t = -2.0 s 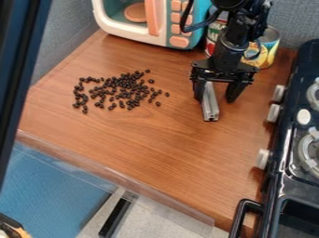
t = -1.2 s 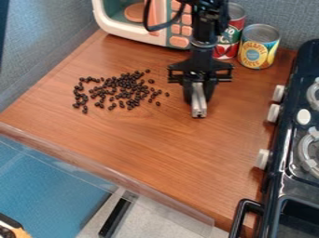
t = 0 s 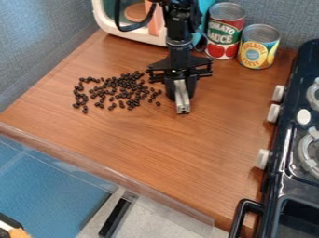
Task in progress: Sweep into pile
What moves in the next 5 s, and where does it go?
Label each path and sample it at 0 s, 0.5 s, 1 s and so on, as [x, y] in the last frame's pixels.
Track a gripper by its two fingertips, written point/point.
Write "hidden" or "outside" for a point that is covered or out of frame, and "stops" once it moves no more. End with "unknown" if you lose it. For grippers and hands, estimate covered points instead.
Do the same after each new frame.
silver metal bar: [180, 85] [152, 85] [124, 87] [103, 89] [90, 90] [88, 92] [102, 89] [134, 74] [148, 74] [140, 71] [125, 70]
black beans: [119, 90] [115, 91] [100, 94] [85, 97] [74, 98] [69, 98] stops
black robot gripper: [171, 100]/[189, 98] [144, 99]/[161, 98] [117, 102]/[134, 99] [96, 103]/[114, 101] [84, 105]/[102, 103] [82, 107]/[100, 105] [97, 107]/[116, 103] [128, 92]/[146, 88] [143, 90]/[159, 86] [135, 88]/[151, 84] [121, 87]/[137, 82]

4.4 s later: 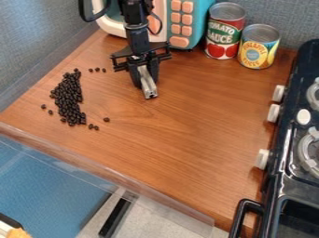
silver metal bar: [143, 71] [128, 70] [113, 72] [102, 77] [100, 78] [97, 79] [93, 84] [112, 77] [134, 94] [122, 98] [112, 96]
black robot gripper: [138, 88]/[154, 84] [124, 87]/[140, 82] [110, 88]/[126, 84] [99, 93]/[115, 88] [97, 95]/[113, 90] [94, 96]/[110, 91] [90, 102]/[106, 96] [108, 95]/[126, 89] [129, 112]/[147, 108] [115, 115]/[134, 113] [104, 112]/[122, 112]

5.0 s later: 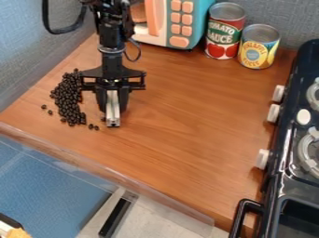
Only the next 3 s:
silver metal bar: [112, 96] [101, 95] [86, 94] [81, 95] [99, 94] [122, 92] [145, 90]
black robot gripper: [104, 112]/[122, 112] [92, 110]/[110, 110] [78, 109]/[95, 109] [73, 110]/[90, 110] [87, 109]/[109, 109] [106, 107]/[132, 107] [124, 105]/[156, 105]

